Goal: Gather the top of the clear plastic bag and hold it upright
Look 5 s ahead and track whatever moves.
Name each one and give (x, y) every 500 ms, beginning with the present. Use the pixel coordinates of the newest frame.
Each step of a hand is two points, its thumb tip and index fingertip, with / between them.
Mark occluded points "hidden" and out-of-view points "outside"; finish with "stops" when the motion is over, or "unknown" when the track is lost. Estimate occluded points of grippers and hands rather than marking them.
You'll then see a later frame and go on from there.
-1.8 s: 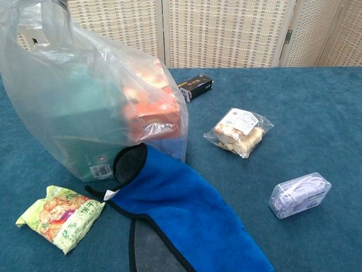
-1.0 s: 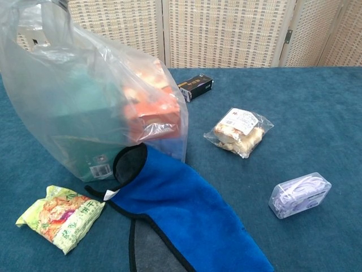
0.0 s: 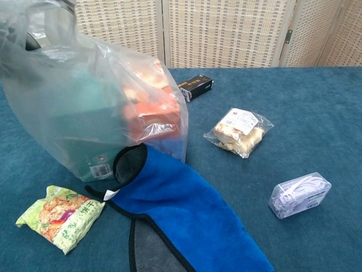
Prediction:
clear plastic bag with boxes: (96, 100) (98, 102) (100, 102) (100, 101) (102, 101) stops
left robot hand: (72, 8)/(59, 45) (99, 3)/(106, 25) (101, 2)/(109, 16) (94, 1)/(102, 9) (91, 0)/(100, 6) (93, 0)/(103, 9) (97, 0)/(106, 15) (101, 0)/(109, 20) (101, 0)/(111, 23) (101, 0)/(109, 23) (100, 1)/(107, 21)

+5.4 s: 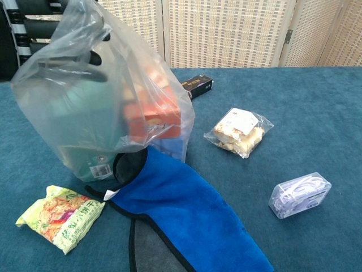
clear plastic bag with boxes: (103, 99) (104, 96) (104, 97) (104, 96) (104, 92) (104, 89) (106, 87) (113, 87) (115, 89) stops
left robot hand: (95, 0)/(103, 20) (101, 2)/(107, 22) (98, 1)/(106, 21) (93, 0)/(102, 14) (90, 0)/(100, 0) (85, 0)/(96, 0) (79, 0)/(90, 0) (90, 0)/(103, 0) (101, 0)/(116, 0) (104, 0)/(120, 0) (100, 0)/(117, 1)

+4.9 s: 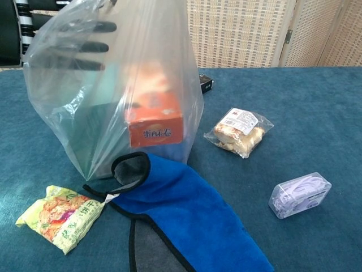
clear plastic bag with boxes: (116, 89) (123, 89) (125, 89) (127, 89) (124, 89) (125, 90) (126, 91) (127, 90) (126, 92) (123, 95) (120, 95)
blue and gray towel: (178, 219) (178, 219) (178, 219) (178, 219) (178, 219) (178, 219) (178, 219) (178, 220) (179, 223) (181, 227) (181, 228)
left robot hand: (99, 0)/(115, 1) (104, 0)/(122, 0) (103, 1)/(114, 8) (97, 2)/(98, 17) (102, 0)/(119, 0) (104, 0)/(121, 2) (102, 0)/(122, 10) (107, 0)/(127, 1) (105, 0)/(124, 0) (97, 0)/(115, 0) (92, 0)/(111, 0)

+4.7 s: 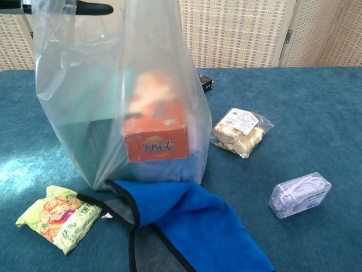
clear plastic bag with boxes: (121, 96) (120, 95) (118, 97) (119, 98) (121, 98) (124, 99) (126, 99) (127, 100) (129, 101) stops
left robot hand: (93, 0)/(112, 0) (92, 0)/(111, 0) (101, 0)/(120, 0) (107, 0)/(126, 0) (111, 0)/(130, 0) (114, 0)/(135, 0) (118, 0)/(139, 0) (125, 0)/(149, 0) (131, 0)/(156, 0) (131, 0)/(155, 0) (128, 0)/(149, 0)

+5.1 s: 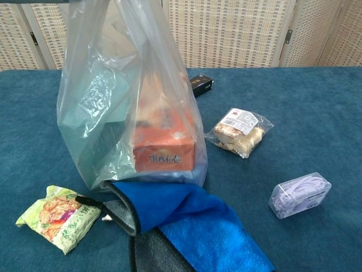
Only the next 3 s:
clear plastic bag with boxes: (130, 101) (127, 99) (123, 103) (115, 105) (98, 96) (85, 70) (83, 54)

